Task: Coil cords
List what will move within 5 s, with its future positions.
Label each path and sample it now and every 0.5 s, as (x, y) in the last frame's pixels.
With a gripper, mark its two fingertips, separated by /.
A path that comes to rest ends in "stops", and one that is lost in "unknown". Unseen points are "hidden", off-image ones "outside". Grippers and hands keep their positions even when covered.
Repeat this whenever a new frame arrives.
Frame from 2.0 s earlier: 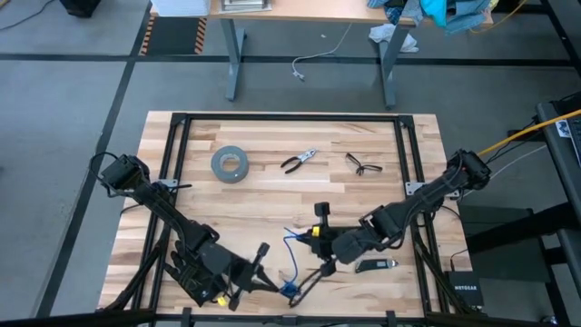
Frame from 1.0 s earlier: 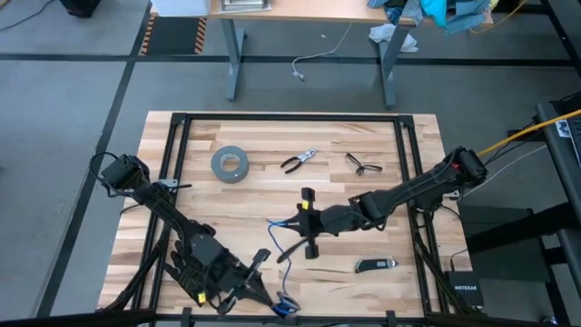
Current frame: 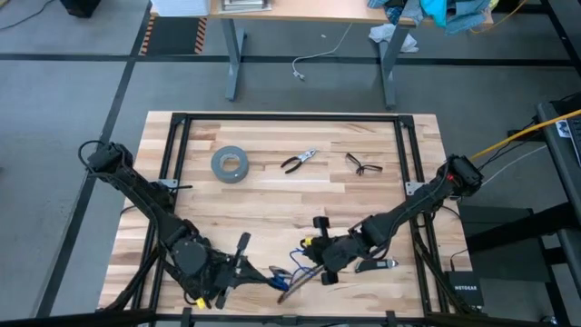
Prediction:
blue cord: (294, 266) (299, 271) (301, 273) (291, 265) (285, 262) (284, 264) (291, 271) (297, 262) (288, 254) (277, 249) (276, 250)
small black spool: (280, 278) (272, 262) (271, 260) (277, 278) (283, 291) (279, 292) (269, 285) (274, 250) (270, 241) (268, 237) (267, 236)
robot's left gripper: (266, 281)/(266, 281) (262, 266)/(262, 266) (261, 265)/(261, 265) (269, 283)/(269, 283) (271, 293)/(271, 293) (265, 303)/(265, 303) (258, 286)/(258, 286) (264, 254)/(264, 254) (259, 243)/(259, 243) stops
robot's right gripper: (304, 254)/(304, 253) (314, 268)/(314, 267) (308, 271)/(308, 270) (294, 259)/(294, 258) (284, 246)/(284, 245) (286, 250)/(286, 249) (304, 262)/(303, 261) (333, 257)/(332, 243) (307, 265)/(305, 248) (291, 260)/(292, 243) (284, 267)/(284, 250)

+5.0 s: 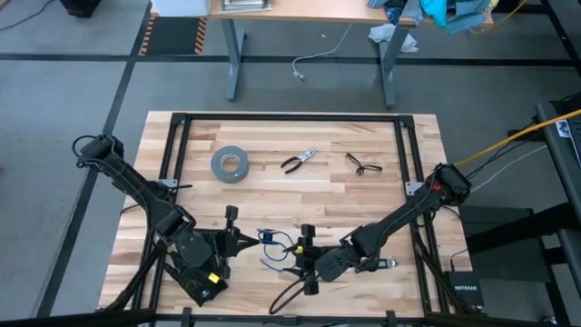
blue cord: (276, 250) (277, 247) (279, 247) (278, 250) (279, 250) (279, 248) (280, 247) (280, 247) (281, 246) (284, 241) (285, 241)
small black spool: (267, 236) (268, 237) (268, 237) (268, 238) (268, 238) (270, 231) (271, 227) (271, 227) (270, 234) (275, 241) (280, 247)
robot's left gripper: (259, 242)/(259, 242) (260, 242)/(260, 242) (260, 243)/(260, 243) (259, 243)/(259, 243) (260, 242)/(260, 242) (263, 235)/(263, 235) (263, 232)/(263, 232) (263, 232)/(263, 232) (261, 240)/(261, 240) (271, 250)/(271, 250) (270, 252)/(270, 252)
robot's right gripper: (284, 267)/(284, 250) (281, 254)/(281, 253) (286, 251)/(286, 251) (295, 251)/(295, 244) (289, 240)/(290, 226) (283, 252)/(283, 237) (283, 257)/(282, 242) (283, 251)/(283, 247) (285, 247)/(285, 246) (290, 237)/(290, 237) (293, 236)/(293, 235)

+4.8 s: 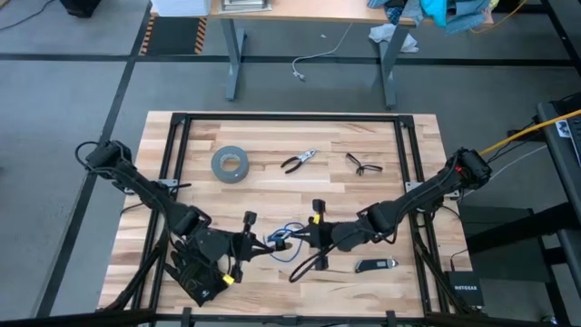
blue cord: (285, 240) (285, 242) (286, 244) (289, 243) (294, 242) (298, 244) (296, 251) (296, 246) (291, 240) (292, 245) (282, 237)
small black spool: (280, 243) (280, 253) (283, 256) (282, 250) (278, 243) (277, 242) (281, 249) (289, 264) (290, 280) (283, 263) (273, 239)
robot's left gripper: (272, 253)/(272, 253) (271, 258)/(271, 258) (275, 262)/(275, 262) (272, 250)/(272, 250) (269, 246)/(269, 246) (270, 245)/(270, 245) (274, 255)/(274, 255) (280, 269)/(280, 269) (277, 283)/(277, 283) (267, 265)/(267, 265) (260, 242)/(260, 242)
robot's right gripper: (292, 234)/(292, 234) (293, 236)/(293, 236) (294, 243)/(294, 243) (305, 251)/(305, 251) (315, 257)/(315, 257) (320, 258)/(320, 258) (313, 252)/(313, 252) (303, 235)/(303, 235) (290, 229)/(290, 228) (306, 236)/(305, 229) (307, 226)/(305, 216)

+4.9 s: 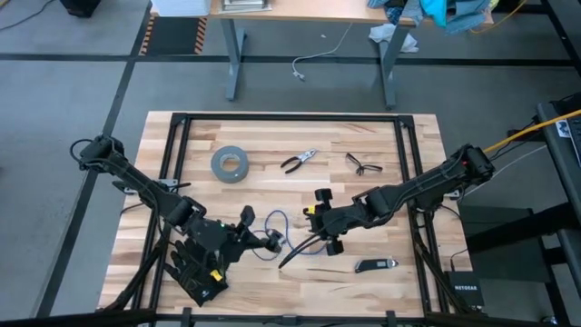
small black spool: (274, 241) (270, 235) (271, 233) (271, 227) (269, 217) (269, 214) (270, 213) (270, 213) (270, 213) (273, 212) (276, 212)
robot's left gripper: (263, 245)/(263, 245) (260, 238)/(260, 238) (262, 238)/(262, 238) (265, 233)/(265, 233) (263, 225)/(263, 225) (263, 221)/(263, 221) (263, 221)/(263, 221) (263, 221)/(263, 221) (263, 221)/(263, 221) (266, 218)/(266, 218) (271, 220)/(271, 220)
robot's right gripper: (309, 229)/(307, 219) (299, 226)/(297, 215) (282, 232)/(281, 221) (283, 233)/(282, 223) (294, 227)/(295, 217) (288, 229)/(290, 218) (282, 232)/(282, 222) (281, 214)/(280, 203) (281, 215)/(279, 204) (280, 211)/(279, 200) (283, 217)/(281, 208)

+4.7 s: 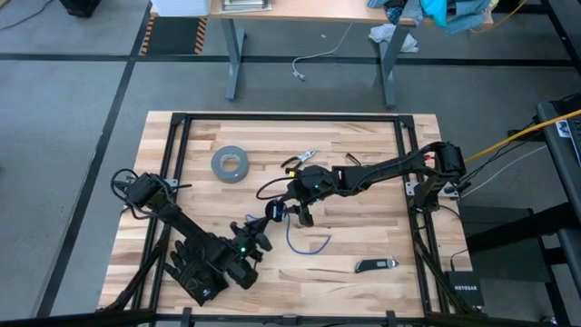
blue cord: (291, 233) (292, 233) (293, 233) (294, 233) (295, 233) (296, 233) (296, 233) (295, 233) (294, 233) (291, 237) (287, 246)
small black spool: (275, 211) (276, 213) (278, 215) (280, 215) (283, 211) (285, 212) (285, 214) (285, 216) (285, 221) (285, 232) (287, 251)
robot's left gripper: (269, 219)/(269, 219) (270, 219)/(270, 219) (272, 223)/(270, 223) (265, 234)/(265, 239) (267, 221)/(272, 228) (272, 217)/(277, 224) (271, 216)/(275, 223) (271, 215)/(276, 222) (268, 217)/(272, 224) (269, 220)/(273, 227) (264, 242)/(265, 250)
robot's right gripper: (281, 212)/(280, 202) (283, 216)/(282, 212) (284, 219)/(284, 219) (283, 213)/(283, 213) (284, 216)/(284, 216) (286, 216)/(286, 215) (286, 221)/(286, 220) (287, 221)/(287, 221) (289, 227)/(289, 227) (288, 232)/(288, 232) (294, 254)/(294, 254)

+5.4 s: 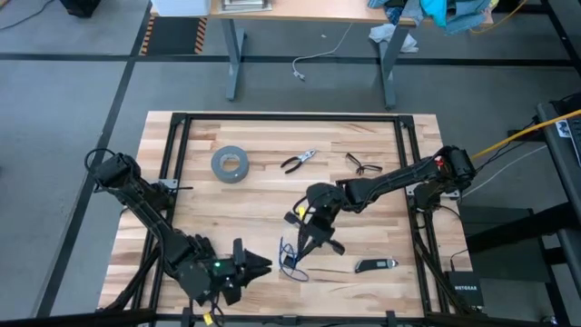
blue cord: (290, 261) (293, 263) (295, 264) (294, 265) (294, 264) (295, 265) (296, 266) (299, 266) (303, 264) (299, 264) (290, 261)
small black spool: (290, 261) (294, 263) (297, 265) (296, 267) (296, 267) (296, 268) (297, 270) (301, 273) (306, 275) (303, 274) (289, 260)
robot's left gripper: (273, 262)/(273, 267) (286, 259)/(283, 263) (288, 263)/(284, 265) (291, 263)/(287, 265) (292, 266)/(288, 268) (293, 267)/(288, 269) (291, 266)/(289, 267) (293, 274)/(290, 275) (297, 274)/(295, 275) (296, 271)/(293, 273) (288, 263)/(287, 269)
robot's right gripper: (298, 260)/(298, 260) (303, 263)/(303, 263) (305, 264)/(305, 264) (303, 265)/(303, 265) (303, 264)/(303, 264) (304, 265)/(304, 265) (304, 265)/(304, 265) (307, 266)/(307, 266) (311, 268)/(310, 268) (310, 267)/(310, 267) (298, 261)/(298, 261)

